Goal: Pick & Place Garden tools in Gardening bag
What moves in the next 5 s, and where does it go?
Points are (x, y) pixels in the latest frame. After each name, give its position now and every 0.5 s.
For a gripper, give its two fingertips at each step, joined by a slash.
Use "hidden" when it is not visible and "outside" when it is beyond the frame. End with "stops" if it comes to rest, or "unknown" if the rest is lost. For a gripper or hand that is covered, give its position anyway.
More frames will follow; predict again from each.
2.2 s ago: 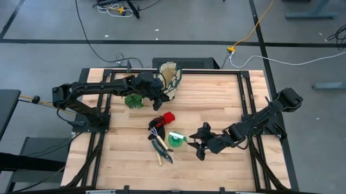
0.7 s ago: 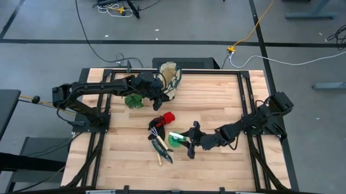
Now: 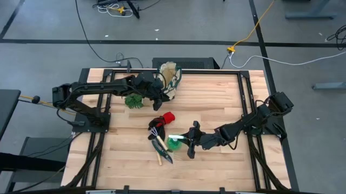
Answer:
green spray bottle: (175, 142) (175, 137) (177, 126) (181, 108) (181, 92) (182, 80) (178, 73) (174, 67) (170, 64) (167, 63) (167, 66)
robot's left gripper: (169, 98)/(170, 100) (169, 98)/(170, 100) (169, 98)/(170, 100) (169, 98)/(170, 100) (169, 98)/(170, 100) (169, 96)/(170, 98) (169, 95)/(170, 97) (168, 92)/(169, 94) (165, 91)/(166, 94) stops
robot's right gripper: (178, 140)/(178, 137) (178, 137)/(178, 135) (181, 123)/(181, 122) (187, 103)/(188, 102) (188, 88)/(189, 87) (190, 76)/(191, 74) (186, 69)/(187, 68) (180, 62)/(181, 61) (172, 55)/(173, 54) (172, 56)/(173, 55) (171, 59)/(172, 58)

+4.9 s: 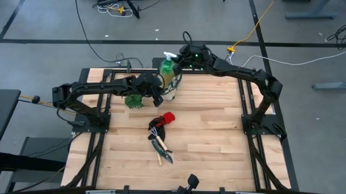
green spray bottle: (167, 65) (168, 68) (169, 71) (170, 72) (170, 74) (170, 79) (170, 82) stops
robot's right gripper: (171, 58)/(172, 57) (171, 61)/(172, 60) (172, 63)/(173, 62) (174, 64)/(175, 63) (172, 67)/(173, 67) (171, 70)/(172, 69) (173, 75)/(174, 74) (172, 76)/(174, 75) (172, 77)/(174, 75) (171, 77)/(175, 74) (172, 76)/(176, 72)

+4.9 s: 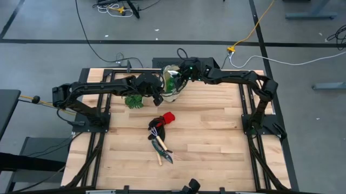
robot's left gripper: (163, 88)/(164, 91) (163, 89)/(164, 91) (163, 90)/(165, 92) (163, 107)/(164, 109) (156, 116)/(157, 119) (156, 120)/(156, 123) (157, 125)/(158, 127) (158, 124)/(158, 127) (159, 125)/(159, 125) (158, 123)/(158, 123) (159, 121)/(159, 122)
robot's right gripper: (172, 76)/(176, 72) (173, 73)/(177, 69) (173, 78)/(177, 73) (175, 81)/(179, 76) stops

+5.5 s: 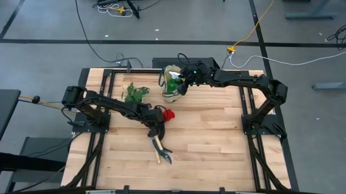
black and red gloves: (161, 122) (160, 122) (160, 122) (160, 121) (161, 119) (160, 115) (159, 111) (158, 108) stops
robot's left gripper: (158, 121)/(158, 123) (157, 120)/(158, 123) (156, 120)/(157, 123) (156, 121)/(156, 121) (157, 116)/(157, 116) (156, 110)/(156, 110) (154, 104)/(154, 104) (155, 100)/(155, 100) stops
robot's right gripper: (175, 82)/(178, 77) (175, 82)/(178, 77) (175, 82)/(178, 77) (175, 82)/(178, 77) (175, 82)/(178, 77) (175, 82)/(178, 77) (175, 82)/(178, 77) (172, 92)/(173, 87) (168, 100)/(168, 94) (165, 100)/(166, 94) (163, 104)/(164, 97)

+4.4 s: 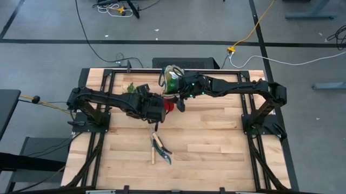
black and red gloves: (158, 107) (158, 107) (158, 107) (159, 107) (159, 107) (159, 107) (159, 107) (159, 106) (158, 105) (158, 97) (158, 87)
robot's left gripper: (154, 99)/(154, 99) (155, 100)/(155, 100) (155, 100)/(155, 100) (155, 100)/(155, 100) (156, 100)/(156, 100) (156, 100)/(156, 100) (156, 100)/(156, 100) (156, 100)/(156, 100) (155, 98)/(156, 99) (148, 87)/(150, 89) (141, 86)/(143, 88)
robot's right gripper: (166, 100)/(167, 94) (164, 105)/(164, 98) (162, 105)/(163, 98) (160, 107)/(160, 101) (158, 106)/(158, 100) (155, 107)/(155, 101) (154, 107)/(155, 101) (155, 104)/(155, 104) (155, 105)/(155, 105) (156, 101)/(156, 101) (162, 87)/(162, 87)

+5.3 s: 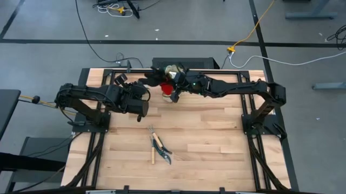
black and red gloves: (158, 81) (165, 70) (171, 66) (173, 69) (170, 72) (170, 75) (169, 77) (167, 79) (166, 81) stops
robot's right gripper: (166, 81)/(166, 81) (172, 71)/(172, 71) (179, 70)/(179, 70) (181, 73)/(181, 73) (178, 76)/(178, 76) (177, 78)/(177, 78) (175, 82)/(175, 82) (174, 84)/(174, 84) (173, 86)/(174, 85) (172, 87)/(174, 84) (171, 88)/(175, 82)

